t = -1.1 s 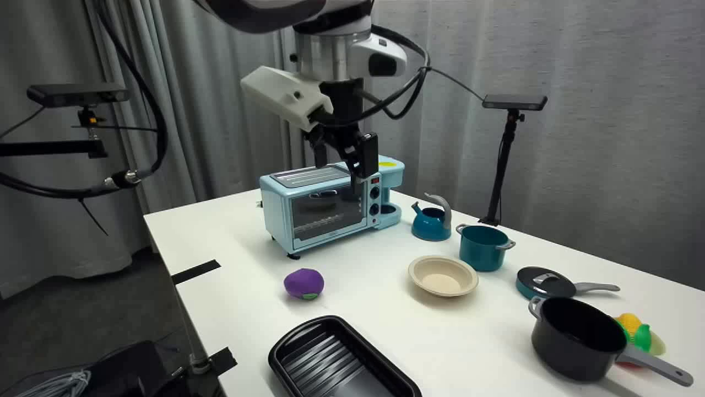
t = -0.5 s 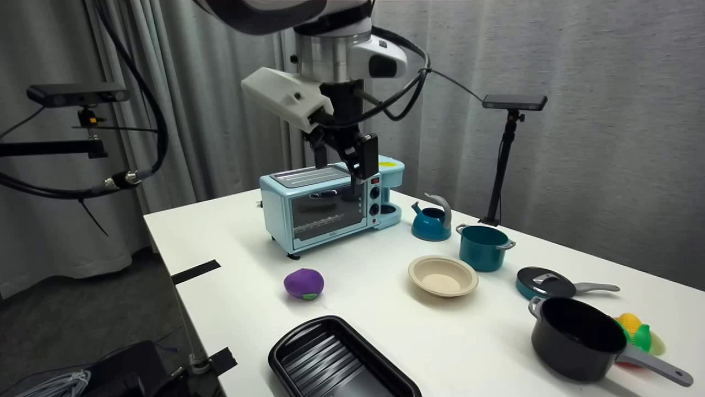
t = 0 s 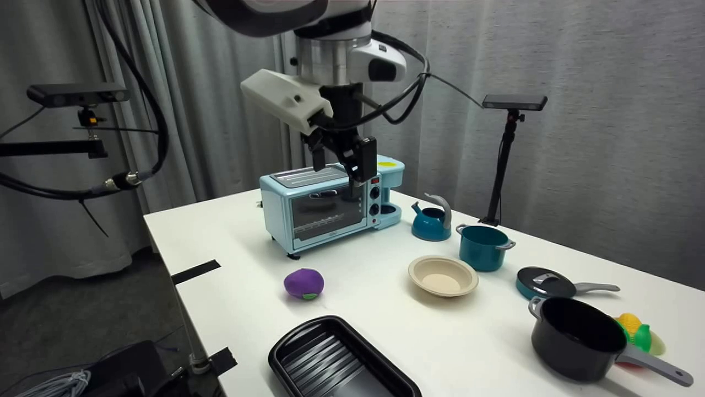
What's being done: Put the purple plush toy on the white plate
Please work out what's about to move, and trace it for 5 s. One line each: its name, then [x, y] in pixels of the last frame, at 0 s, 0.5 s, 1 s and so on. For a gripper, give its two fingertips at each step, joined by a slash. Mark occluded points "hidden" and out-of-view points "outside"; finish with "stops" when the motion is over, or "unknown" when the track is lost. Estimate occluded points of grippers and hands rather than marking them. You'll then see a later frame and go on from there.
purple plush toy: [304, 283] [304, 283] [304, 283] [304, 283] [304, 283] [304, 283] [304, 283] [304, 283] [304, 283] [305, 281] [315, 256]
gripper: [355, 195]/[321, 171] [342, 167]/[314, 147] [349, 163]/[323, 146] [350, 200]/[322, 179] [313, 262]/[286, 233] [289, 298]/[263, 269] [290, 300]/[264, 271] [301, 298]/[277, 270] [309, 292]/[284, 267] [320, 284]/[305, 270] [324, 257]/[319, 252]

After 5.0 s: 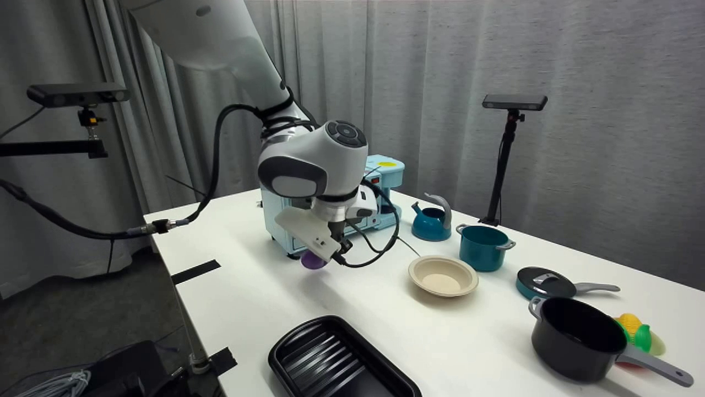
purple plush toy: [315, 256] [346, 228] [395, 217] [439, 234] [448, 270] [443, 272] stops
gripper: [324, 257]/[319, 252] [352, 226]/[345, 223] [403, 214]/[395, 213] [446, 227]/[437, 227] [454, 263]/[446, 263] [451, 279]/[443, 278] [451, 268]/[425, 266] [444, 239]/[408, 238] [432, 206]/[396, 208] stops

